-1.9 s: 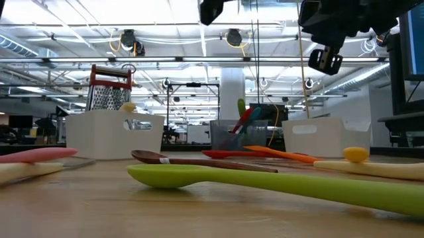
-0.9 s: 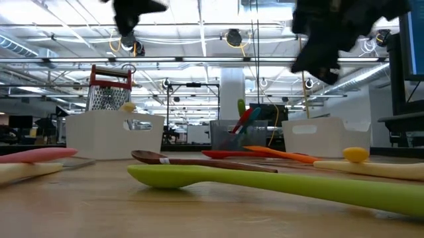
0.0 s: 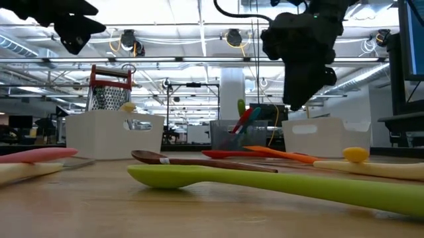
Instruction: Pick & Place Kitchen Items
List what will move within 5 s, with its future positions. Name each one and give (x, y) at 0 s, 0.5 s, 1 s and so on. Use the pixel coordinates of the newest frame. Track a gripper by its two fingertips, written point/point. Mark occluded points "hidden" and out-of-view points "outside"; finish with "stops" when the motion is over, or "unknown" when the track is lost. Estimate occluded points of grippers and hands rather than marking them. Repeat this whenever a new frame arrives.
orange silicone spatula: (286, 155) (286, 155) (287, 155) (287, 155) (285, 135) (279, 86) (263, 45) (244, 40) (240, 68) (235, 90) (232, 105)
robot's left gripper: (105, 27)/(97, 12) (102, 28)/(94, 14) (101, 31)/(93, 18) (100, 35)/(92, 22) (100, 35)/(92, 22) (102, 35)/(94, 23) (102, 34)/(94, 22) (103, 31)/(96, 18) (110, 38)/(107, 28) stops
robot's right gripper: (282, 99)/(289, 106) (285, 118)/(296, 124) (288, 147)/(302, 149) (295, 167)/(309, 167) (295, 158)/(298, 158) (289, 105)/(291, 107) (253, 18)/(255, 22) (249, 27)/(251, 30) (237, 57)/(239, 58) (234, 84)/(236, 86) (231, 88)/(237, 95)

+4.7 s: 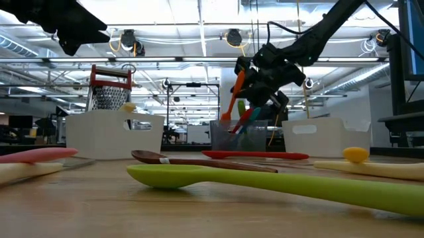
orange silicone spatula: (233, 99) (231, 108) (230, 118) (229, 127) stops
robot's left gripper: (110, 38)/(107, 28) (110, 38)/(107, 28) (107, 45)/(104, 35) (105, 50)/(101, 41) stops
robot's right gripper: (233, 88)/(236, 92) (230, 78)/(235, 86) (236, 41)/(236, 42) (278, 38)/(279, 38) (327, 55)/(332, 60) (325, 80)/(346, 94) (347, 96)/(377, 107) (344, 105)/(374, 114) (335, 121)/(363, 130) (332, 127)/(360, 136) (332, 119)/(360, 130)

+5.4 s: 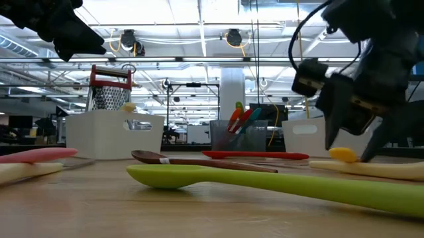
yellow silicone utensil: (344, 155) (327, 155) (335, 157) (297, 102) (263, 52) (248, 20) (240, 1) hidden hidden hidden hidden
cream-handled knife: (351, 169) (339, 166) (337, 166) (331, 165) (327, 165) stops
robot's left gripper: (106, 51)/(104, 42) (106, 51)/(104, 42) (106, 51)/(104, 42) (107, 49)/(105, 39) (115, 27)/(112, 15) outside outside outside outside outside outside
robot's right gripper: (320, 144)/(349, 158) (309, 157)/(324, 166) (310, 158)/(312, 159) (280, 113)/(280, 114) (246, 43)/(247, 44) (229, 6)/(229, 7) outside outside outside outside outside

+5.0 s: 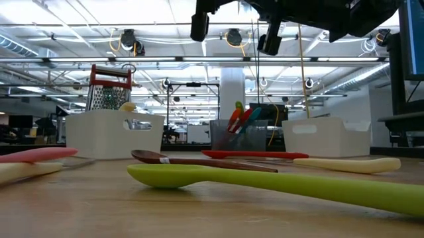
yellow silicone utensil: hidden hidden hidden hidden hidden (240, 11) (234, 43) (226, 66) (231, 80) (242, 101) (239, 100)
robot's left gripper: outside outside outside (262, 1)/outside (261, 8)/(261, 7) (260, 18)/(260, 17) (249, 50)/(249, 49) (243, 63)/(243, 63) (242, 79)/(242, 79) (260, 94)/(260, 93) (255, 99)/(257, 96)
robot's right gripper: outside outside outside (233, 2)/(233, 3) (233, 5)/(233, 6) outside/(235, 10) (255, 8)/(251, 24) outside/(281, 11) outside/(290, 3) outside/(291, 1) outside

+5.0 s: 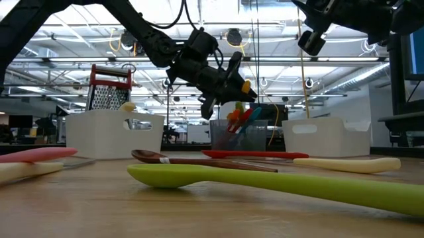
yellow silicone utensil: (239, 100) (242, 109) (249, 119) (252, 126) (252, 126) stops
robot's left gripper: (255, 99)/(257, 96) (255, 100)/(262, 86) (264, 59)/(268, 42) outside (202, 5)/outside (114, 15)/outside outside (112, 4)/outside (116, 2)/outside (151, 28)/(191, 10) (151, 42)/(192, 24)
robot's right gripper: outside outside/(291, 0) outside/(290, 1) outside/(290, 0) outside outside outside outside outside outside (315, 13)/(310, 22)

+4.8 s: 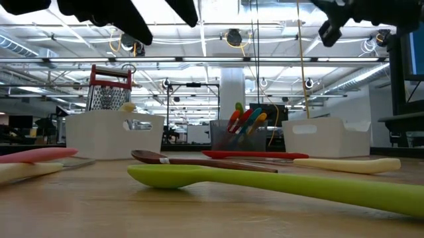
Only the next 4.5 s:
pink silicone utensil: (36, 155) (36, 155) (36, 155) (36, 155) (36, 155) (36, 155) (36, 155) (36, 155) (29, 155) (19, 155)
cream-handled metal utensil: (37, 170) (37, 170) (37, 170) (37, 170) (37, 170) (37, 170) (37, 170) (36, 170) (31, 171) (24, 172)
robot's left gripper: (151, 42)/(192, 24) (148, 45)/(188, 30) (97, 79)/(145, 68) (19, 109)/(84, 104) outside/(64, 135) outside/(66, 152) outside/(69, 162) outside/(62, 164) (7, 175)/(42, 168) (18, 172)/(32, 169)
robot's right gripper: outside/(311, 1) (313, 41)/(311, 49) (313, 41)/(311, 49) stops

